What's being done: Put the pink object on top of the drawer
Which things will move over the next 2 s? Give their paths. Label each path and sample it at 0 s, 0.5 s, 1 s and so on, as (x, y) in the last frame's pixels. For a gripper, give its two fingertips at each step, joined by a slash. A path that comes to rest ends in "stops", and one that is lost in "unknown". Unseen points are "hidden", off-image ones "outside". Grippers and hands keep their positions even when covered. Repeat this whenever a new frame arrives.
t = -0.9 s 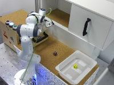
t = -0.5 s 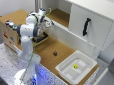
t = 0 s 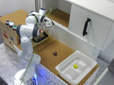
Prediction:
pink block: (40, 31) (41, 28) hidden hidden hidden
gripper: (41, 29)/(39, 29) (42, 25)/(40, 26) (42, 22)/(40, 23) (37, 19)/(35, 21) (33, 16)/(32, 17)

